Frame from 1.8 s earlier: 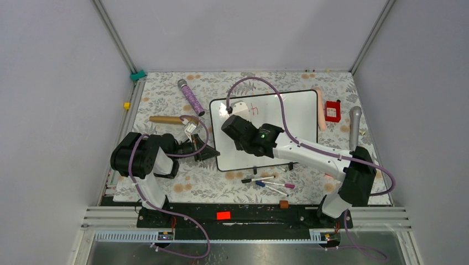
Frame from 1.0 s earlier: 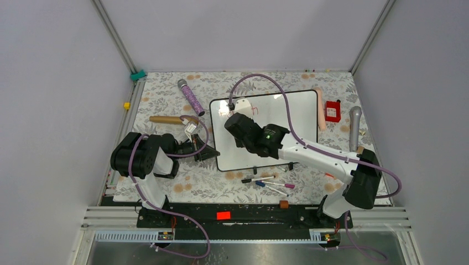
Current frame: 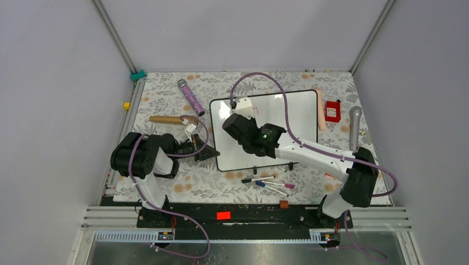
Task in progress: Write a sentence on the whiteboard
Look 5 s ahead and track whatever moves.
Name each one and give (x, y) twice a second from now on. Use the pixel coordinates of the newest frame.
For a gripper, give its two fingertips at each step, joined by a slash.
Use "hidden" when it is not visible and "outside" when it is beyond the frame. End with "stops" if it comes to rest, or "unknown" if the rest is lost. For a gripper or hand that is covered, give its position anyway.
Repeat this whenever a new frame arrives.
robot's right gripper: (245, 130)/(246, 130) (253, 128)/(255, 128) (249, 134)/(251, 134) (250, 132)/(252, 132) (249, 137)/(251, 136) (254, 136)/(255, 135) (253, 131)/(255, 130) (254, 136)/(256, 136) (258, 137)/(260, 137) stops

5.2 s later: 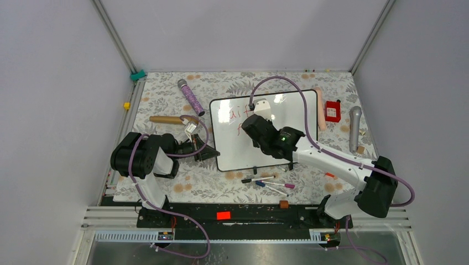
robot's right gripper: (258, 134)/(260, 133) (261, 132)/(263, 132) (259, 130)/(260, 129) (259, 135)/(261, 135) (263, 136)/(265, 135) (267, 129)/(269, 129) (266, 129)/(268, 128) (266, 131)/(268, 131) (265, 130)/(267, 130) (266, 127)/(268, 127) (264, 123)/(266, 123)

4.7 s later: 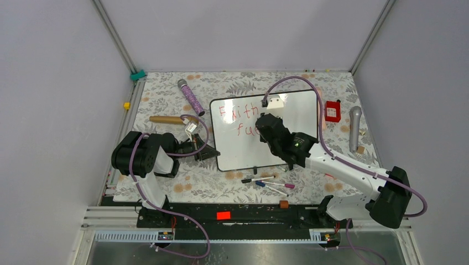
robot's right gripper: (264, 126)/(266, 125) (264, 123)/(266, 123) (263, 127)/(265, 127) (262, 135)/(264, 135) (265, 132)/(267, 132) (264, 124)/(266, 124) (264, 125)/(265, 125) (263, 125)/(265, 124) (266, 139)/(268, 139) (272, 135)/(274, 135) (271, 130)/(273, 130)

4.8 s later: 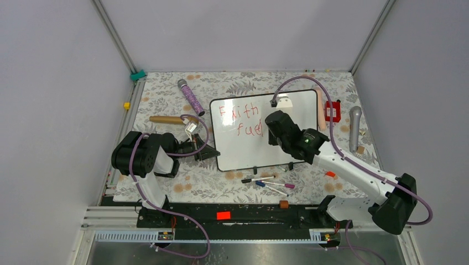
robot's right gripper: (272, 132)/(274, 132) (271, 130)/(273, 129) (269, 129)/(271, 129) (273, 132)/(275, 132) (273, 136)/(275, 136) (272, 136)/(274, 135) (257, 146)/(259, 145) (249, 150)/(251, 149) (247, 148)/(248, 147) (246, 147)/(248, 146) (242, 151)/(244, 150)

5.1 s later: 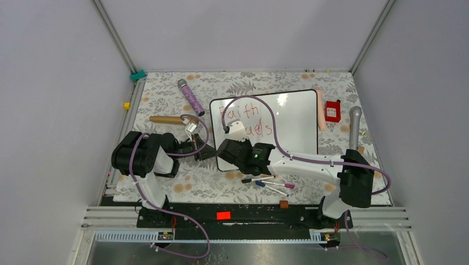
robot's right gripper: (243, 152)/(244, 151) (250, 153)/(251, 152) (255, 145)/(257, 144) (254, 148)/(256, 147) (253, 147)/(254, 147) (252, 152)/(253, 151) (258, 148)/(259, 148) (252, 147)/(254, 146) (259, 149)/(260, 148) stops

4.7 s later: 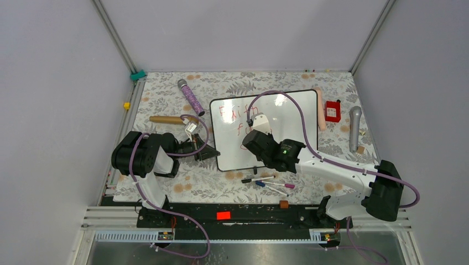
robot's right gripper: (261, 147)/(263, 146) (260, 146)/(262, 146) (263, 144)/(265, 143) (263, 147)/(264, 146) (263, 151)/(265, 150) (266, 147)/(267, 146) (268, 151)/(270, 150) (270, 148)/(272, 147) stops

